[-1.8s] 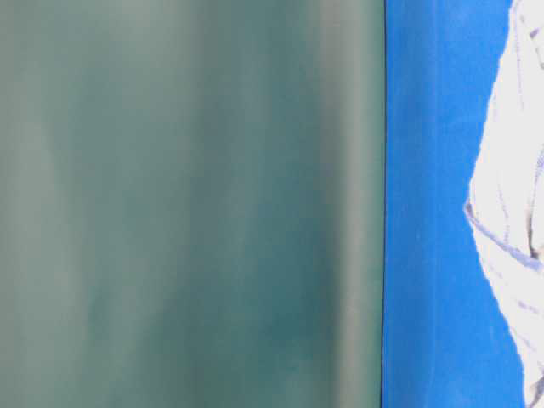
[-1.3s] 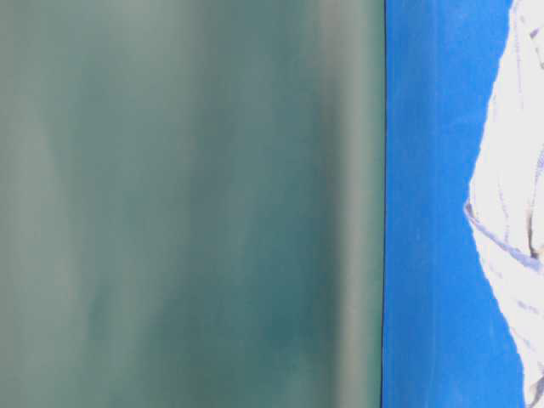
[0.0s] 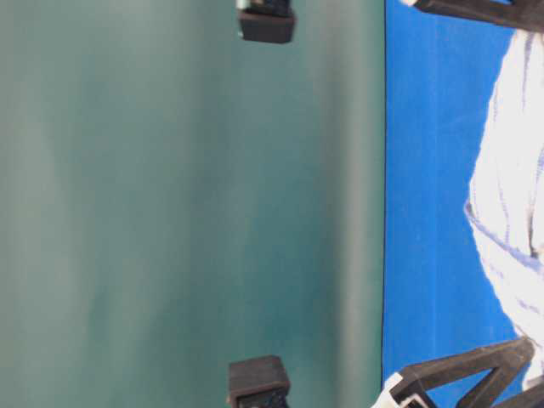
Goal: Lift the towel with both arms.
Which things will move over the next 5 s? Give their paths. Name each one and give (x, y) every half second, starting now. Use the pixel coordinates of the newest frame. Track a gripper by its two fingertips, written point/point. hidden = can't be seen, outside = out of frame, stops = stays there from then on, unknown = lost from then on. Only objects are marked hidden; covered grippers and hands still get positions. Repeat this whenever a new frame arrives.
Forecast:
white towel with blue stripes: (515, 202) (516, 196) (487, 219) (249, 227) (106, 229) (129, 242) (362, 215) (491, 196) (491, 196) (492, 198) (476, 205)
left gripper: (532, 344)/(542, 382) (539, 352)/(542, 357) (467, 365)/(472, 373) (198, 387)/(204, 393) (36, 392)/(44, 400) (12, 380)/(23, 388) (48, 368)/(61, 376) (193, 351)/(212, 372) (397, 346)/(440, 379) (510, 351)/(542, 380) (494, 353)/(495, 375)
right gripper: (542, 28)/(542, 20) (542, 23)/(542, 19) (451, 35)/(459, 30) (223, 65)/(230, 61) (76, 75)/(85, 69) (43, 81)/(53, 76) (75, 85)/(84, 80) (214, 96)/(228, 86) (409, 113)/(440, 102) (508, 121)/(536, 113) (487, 122)/(499, 114)

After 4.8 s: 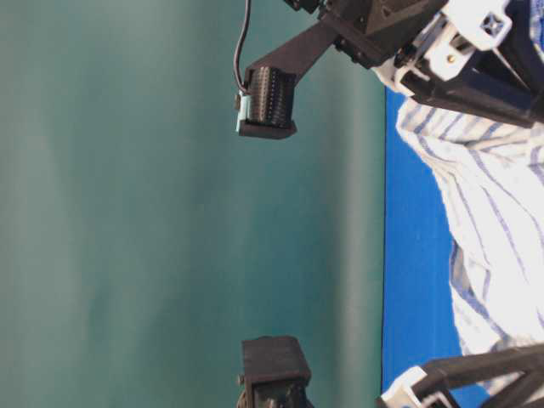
white towel with blue stripes: (493, 201) (439, 214) (386, 227) (235, 213) (130, 201) (272, 216) (491, 240) (491, 240) (491, 240) (493, 238) (495, 236)
left gripper: (542, 350)/(542, 376) (391, 357)/(394, 374) (239, 365)/(245, 373) outside outside outside outside (181, 349)/(195, 360) (354, 337)/(385, 355) (446, 331)/(477, 345) (516, 328)/(542, 333)
right gripper: (531, 122)/(542, 114) (394, 120)/(404, 114) (257, 118)/(265, 113) outside outside outside outside (159, 89)/(167, 83) (343, 117)/(368, 108) (442, 131)/(464, 123) (519, 142)/(532, 136)

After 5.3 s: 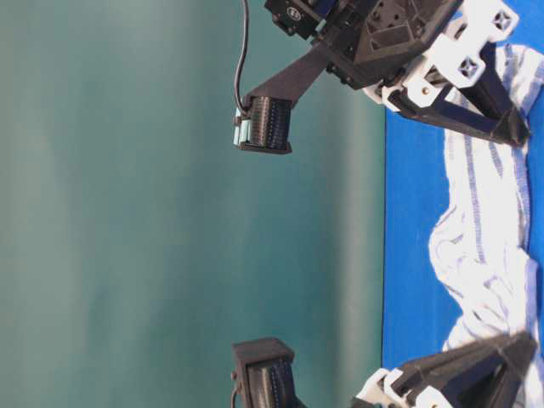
white towel with blue stripes: (493, 236) (378, 233) (184, 206) (111, 199) (178, 202) (506, 225) (506, 225) (506, 225) (507, 227) (470, 230) (317, 226)
left gripper: (527, 337)/(535, 343) (330, 350)/(335, 358) (126, 361)/(132, 367) outside outside outside (219, 353)/(239, 367) (405, 363)/(447, 389) (502, 372)/(542, 394) (530, 386)/(541, 394) outside
right gripper: (520, 145)/(529, 136) (334, 123)/(341, 118) (139, 103)/(145, 98) outside outside outside (210, 111)/(223, 103) (411, 97)/(441, 86) (513, 89)/(541, 82) (524, 90)/(535, 82) outside

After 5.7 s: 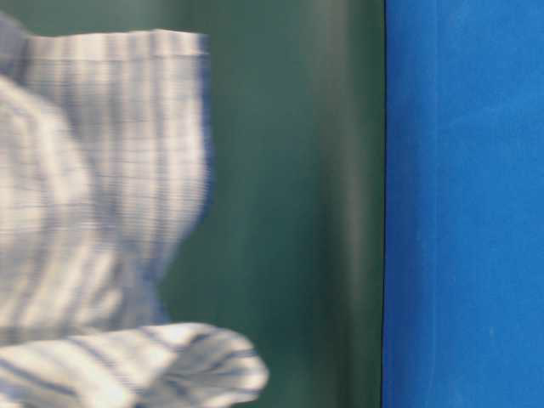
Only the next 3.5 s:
white towel with blue stripes: (104, 221) (50, 222) (158, 223) (429, 214) (484, 212) stops
left gripper: outside outside outside outside outside (270, 324)/(293, 341) (401, 332)/(443, 348) (458, 338)/(507, 355)
right gripper: outside outside outside outside outside (236, 97)/(249, 88) (393, 100)/(418, 92) (463, 100)/(494, 95)

